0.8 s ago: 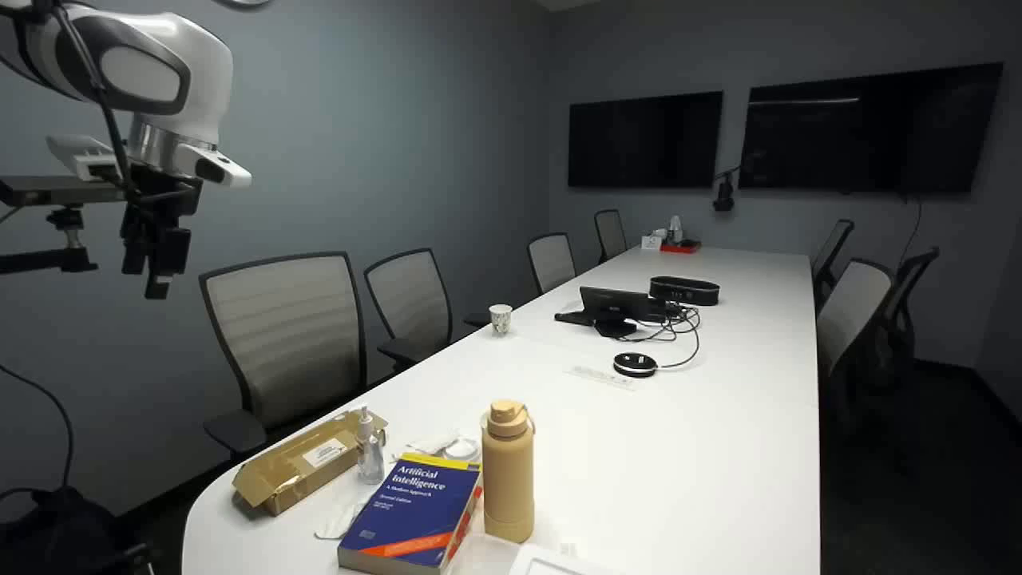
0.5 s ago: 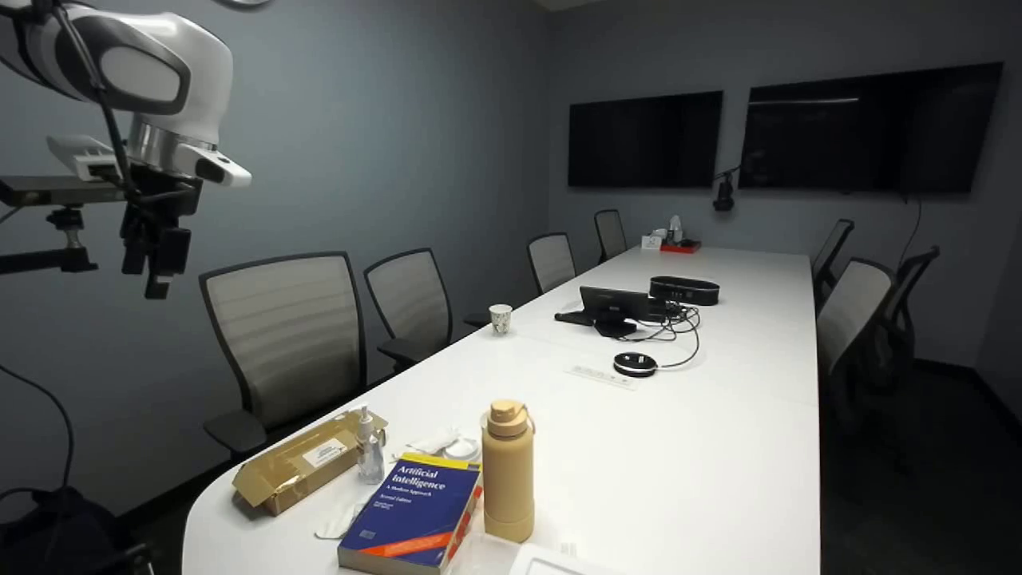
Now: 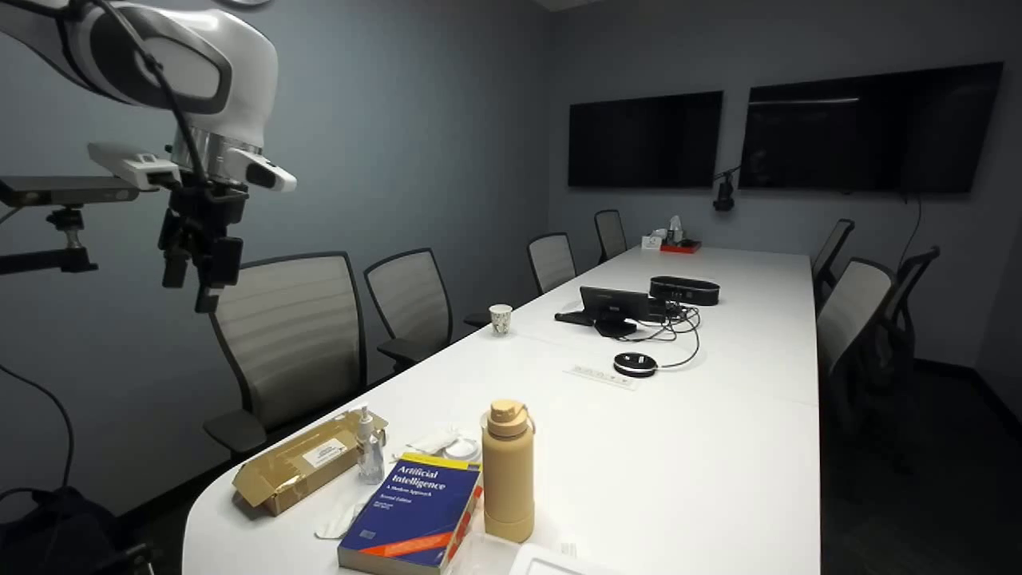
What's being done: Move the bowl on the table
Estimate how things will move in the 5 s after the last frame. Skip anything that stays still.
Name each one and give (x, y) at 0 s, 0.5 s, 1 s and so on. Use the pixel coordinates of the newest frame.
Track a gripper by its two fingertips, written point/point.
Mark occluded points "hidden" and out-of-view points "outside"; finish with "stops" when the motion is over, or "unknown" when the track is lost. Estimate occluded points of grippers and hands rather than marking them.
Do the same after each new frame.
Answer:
gripper: (202, 310)/(172, 287) (279, 372)/(228, 343) (342, 476)/(273, 432) (378, 520)/(307, 471) (400, 523)/(328, 479) (463, 562)/(390, 528) outside outside outside outside outside

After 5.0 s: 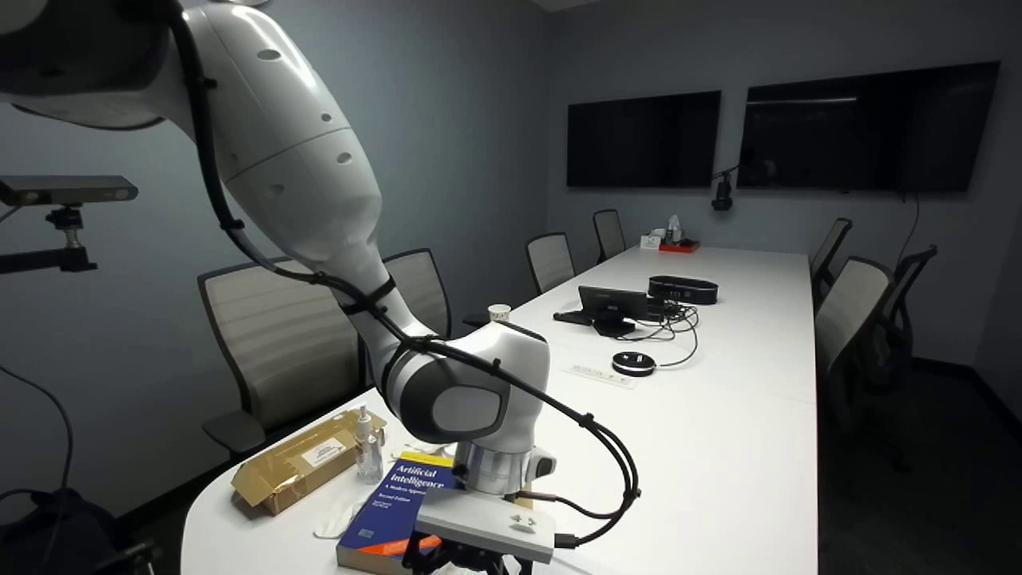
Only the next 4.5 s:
white plastic lid: hidden hidden (513, 563) (500, 557) (491, 553) (482, 550) stops
gripper: outside outside outside/(411, 567) (462, 557)/(400, 548) (448, 536)/(389, 529) (441, 525)/(384, 519) (452, 509)/(395, 502) (438, 474)/(381, 461) (401, 426)/(348, 404) (387, 384)/(341, 362)

